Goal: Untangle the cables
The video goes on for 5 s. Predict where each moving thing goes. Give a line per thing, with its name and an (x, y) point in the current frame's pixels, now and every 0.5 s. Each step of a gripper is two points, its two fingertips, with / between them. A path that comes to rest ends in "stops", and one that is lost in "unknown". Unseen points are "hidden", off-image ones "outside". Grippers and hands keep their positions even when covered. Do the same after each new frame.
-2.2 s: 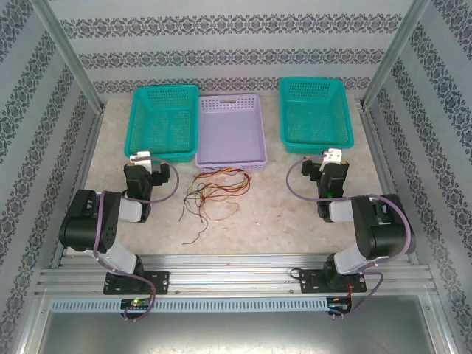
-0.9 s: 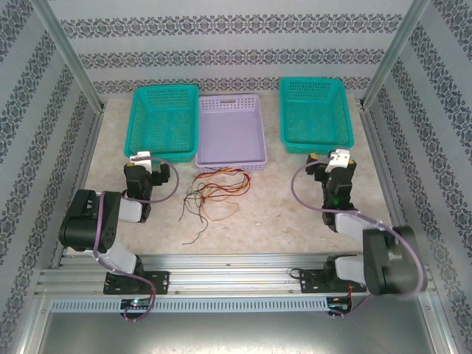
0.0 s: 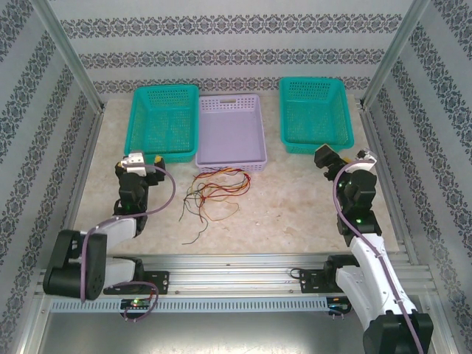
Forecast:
robot's left gripper: (129, 160)/(156, 157) (123, 155)/(146, 142) (141, 171)/(161, 158) (160, 188)/(183, 179) (169, 198)/(193, 193) (175, 199)/(197, 196) (181, 200)/(199, 198) (185, 200)/(200, 198) (180, 189)/(200, 187) (186, 175)/(207, 175) (196, 184)/(214, 186)
robot's right gripper: (325, 145)/(342, 158) (312, 147)/(332, 157) (271, 163)/(295, 164) (242, 190)/(263, 187) (235, 185)/(251, 184) (237, 181)/(246, 181) (238, 183)/(247, 182) (240, 179)/(241, 179) (246, 177)/(247, 177) (240, 174)/(240, 173) (236, 169)/(236, 168)

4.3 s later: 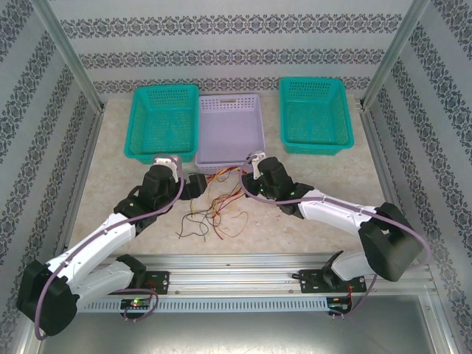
tangled red, yellow and black cables: (218, 198) (220, 197) (221, 195) (222, 194) (227, 187) (231, 180) (237, 174) (243, 170) (249, 167) (249, 161) (227, 168)
robot's left gripper: (183, 180)/(204, 179) (193, 182)/(213, 184) (199, 182)/(213, 183) (211, 178)/(212, 178) (212, 173)/(213, 173) (219, 172)/(219, 172) (211, 165)/(212, 165) (213, 162)/(214, 162) (216, 160)/(217, 160) (206, 163)/(207, 163) (200, 166)/(201, 167)
robot's right gripper: (243, 177)/(244, 176) (236, 169)/(237, 168) (235, 171)/(236, 171) (235, 170)/(236, 169) (236, 167)/(248, 161) (237, 167)/(249, 164) (265, 157)/(267, 156) (279, 155)/(281, 155) (282, 152)/(284, 152) (282, 153)/(294, 152) (282, 156)/(301, 155)

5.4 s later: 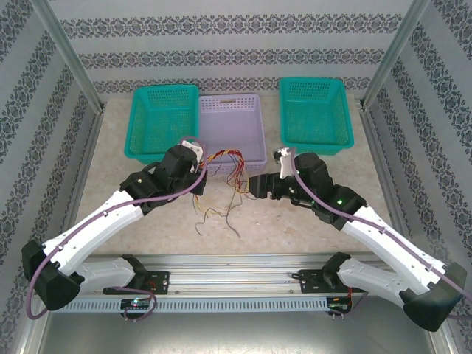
tangled red, yellow and black cables: (224, 177) (229, 170) (229, 168) (229, 166) (228, 166) (227, 176) (227, 184) (228, 184) (230, 185) (233, 187) (235, 189)
robot's left gripper: (203, 172)/(203, 173) (205, 167)/(206, 167) (207, 164)/(208, 164) (207, 164)/(208, 164) (202, 162)/(203, 162) (190, 175)/(191, 176) (184, 187)/(185, 187) (190, 184)/(191, 184) (194, 189)/(195, 189) (204, 190)/(205, 190) (207, 191)/(207, 191)
robot's right gripper: (248, 181)/(264, 178) (235, 210)/(249, 203) (230, 215)/(244, 204) (230, 209)/(233, 206) (267, 189)/(267, 189) (321, 158)/(321, 158) (347, 126)/(347, 126) (365, 111)/(365, 111) (320, 129)/(320, 129) (266, 155)/(278, 151) (250, 160)/(260, 156)

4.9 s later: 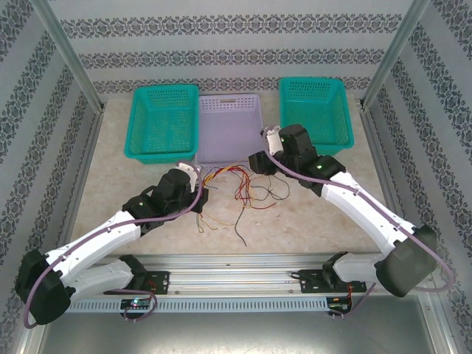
robot's right gripper: (251, 159)/(262, 155) (246, 167)/(255, 163) (244, 171)/(252, 167) (242, 172)/(251, 167) (241, 185)/(249, 181) (255, 167)/(255, 167) (247, 175)/(253, 171) (237, 188)/(241, 185) (262, 168)/(262, 168) (242, 181)/(250, 176) (248, 171)/(248, 171)

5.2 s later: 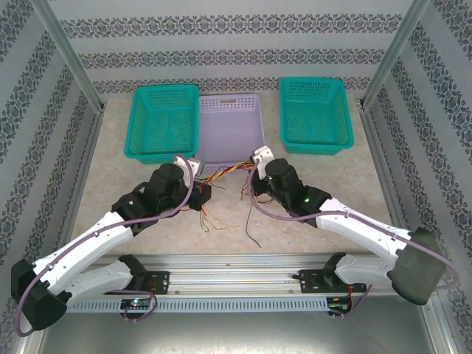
tangled red, yellow and black cables: (236, 187) (247, 179) (246, 180) (246, 180) (243, 177) (246, 173) (247, 171) (238, 182) (237, 182) (247, 179) (266, 179)
robot's left gripper: (210, 188)/(211, 188) (212, 182)/(215, 183) (193, 191)/(210, 196) (202, 188)/(219, 194) (201, 186)/(219, 193) (192, 183)/(211, 191) (195, 185)/(213, 194) (203, 184)/(221, 195) (213, 186)/(218, 189) (207, 182)/(208, 182) (190, 176)/(190, 176)
robot's right gripper: (254, 167)/(255, 166) (270, 163)/(271, 163) (283, 165)/(283, 165) (266, 170)/(266, 170) (259, 169)/(260, 169) (266, 163)/(266, 163) (267, 160)/(268, 160) (255, 171)/(255, 171) (252, 173)/(252, 173) (270, 162)/(270, 162) (286, 169)/(286, 169)

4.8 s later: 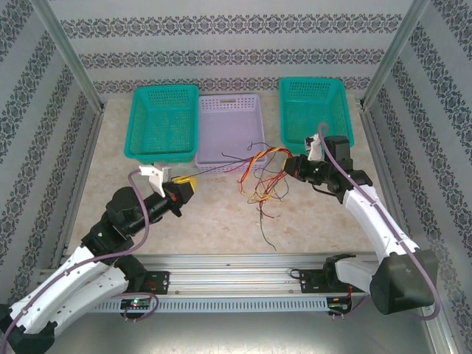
tangled red, yellow and black cables: (261, 176) (274, 182) (282, 181) (283, 181) (273, 186) (264, 191) (256, 196) (251, 197) (250, 198) (259, 186) (269, 172)
robot's left gripper: (195, 179)/(195, 179) (173, 164)/(174, 165) (156, 145)/(156, 145) (151, 137)/(152, 137) (180, 144)/(181, 144) (185, 144)/(185, 144) (178, 141)/(179, 142) (179, 141)/(179, 142) (179, 141)/(179, 141) (171, 137)/(171, 137) (146, 125)/(147, 125)
robot's right gripper: (283, 166)/(283, 166) (298, 173)/(299, 173) (306, 177)/(307, 177) (303, 174)/(308, 176) (291, 168)/(303, 173) (259, 181)/(272, 182) (246, 194)/(258, 195) (233, 198)/(245, 198) (230, 212)/(241, 210) (241, 209)/(242, 209) (272, 188)/(272, 188)

